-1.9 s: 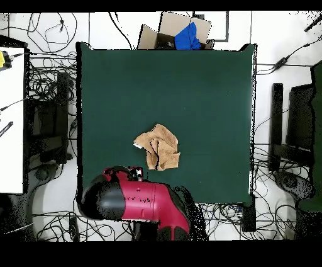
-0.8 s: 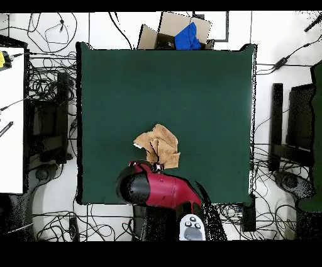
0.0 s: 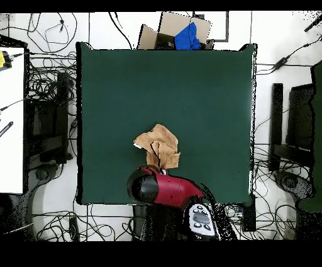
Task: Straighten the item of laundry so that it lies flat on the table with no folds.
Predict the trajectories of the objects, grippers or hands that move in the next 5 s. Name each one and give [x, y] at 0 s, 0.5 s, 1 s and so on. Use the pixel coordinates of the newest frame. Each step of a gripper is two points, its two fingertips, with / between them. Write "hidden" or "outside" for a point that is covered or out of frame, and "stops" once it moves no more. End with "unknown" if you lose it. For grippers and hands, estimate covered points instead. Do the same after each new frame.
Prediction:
gripper: [151, 169]/[161, 169] [154, 170]/[164, 170] [155, 169]/[165, 170] [161, 165]/[171, 166] [163, 162]/[173, 163] [159, 163]/[168, 164] [157, 161]/[167, 161] [159, 155]/[168, 155] [160, 152]/[169, 153] [163, 150]/[173, 151] [162, 148]/[172, 149]

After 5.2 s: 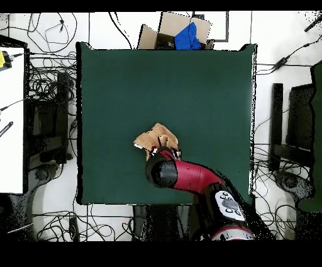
tan towel: [159, 146] [159, 146] [159, 146] [159, 144] [160, 143] [161, 144] [162, 144] [163, 146] [165, 150] [171, 159] [176, 173]
gripper: [161, 147]/[170, 148] [165, 147]/[165, 147] [165, 147]/[165, 147] [166, 143]/[166, 143] [169, 139]/[169, 139] [169, 140]/[169, 140] [170, 139]/[170, 139] [169, 144]/[169, 144] [169, 151]/[169, 151] [177, 165]/[177, 165] [183, 181]/[183, 181]

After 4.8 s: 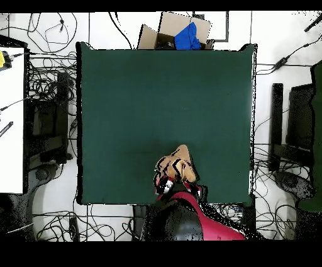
tan towel: [175, 171] [177, 178] [178, 181] [181, 183] [181, 183] [174, 178] [161, 165] [158, 165] [158, 163] [158, 159] [156, 155]
gripper: [181, 176]/[181, 176] [185, 183]/[185, 183] [186, 186]/[186, 186] [191, 186]/[191, 186] [192, 190]/[192, 190] [182, 178]/[182, 178] [170, 165]/[170, 165] [164, 167]/[164, 167] [160, 160]/[160, 160] [158, 149]/[158, 149] [158, 137]/[158, 137]

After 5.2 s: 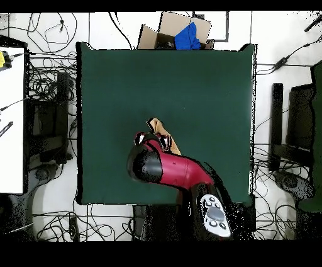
tan towel: [156, 153] [151, 148] [146, 145] [144, 143] stops
gripper: [155, 132]/[155, 132] [143, 120]/[143, 120] [138, 112]/[138, 112] [132, 110]/[142, 110] [134, 109]/[144, 110] [143, 106]/[153, 108] [150, 111]/[160, 113] [157, 118]/[166, 120] [166, 127]/[176, 129] [175, 133]/[184, 135] [182, 133]/[191, 136]

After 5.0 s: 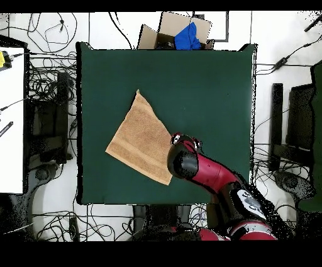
gripper: [182, 133]/[191, 136] [181, 135]/[190, 137] [177, 134]/[186, 136] [174, 134]/[183, 137] [173, 139]/[182, 142] [173, 139]/[182, 142] [172, 139]/[180, 142] [160, 136]/[169, 139] [155, 137]/[164, 139] [151, 141]/[160, 143] [148, 142]/[157, 145]

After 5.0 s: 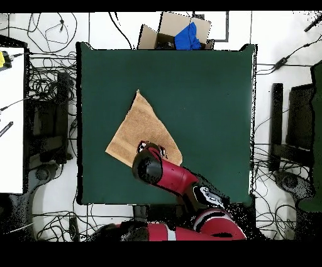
gripper: [148, 142]/[157, 145] [141, 142]/[150, 145] [132, 142]/[141, 145] [126, 143]/[134, 147] [119, 148]/[127, 152] [119, 151]/[127, 154] [119, 150]/[127, 153] [116, 147]/[124, 151] [114, 146]/[122, 150] [115, 143]/[123, 147] [115, 138]/[122, 142]

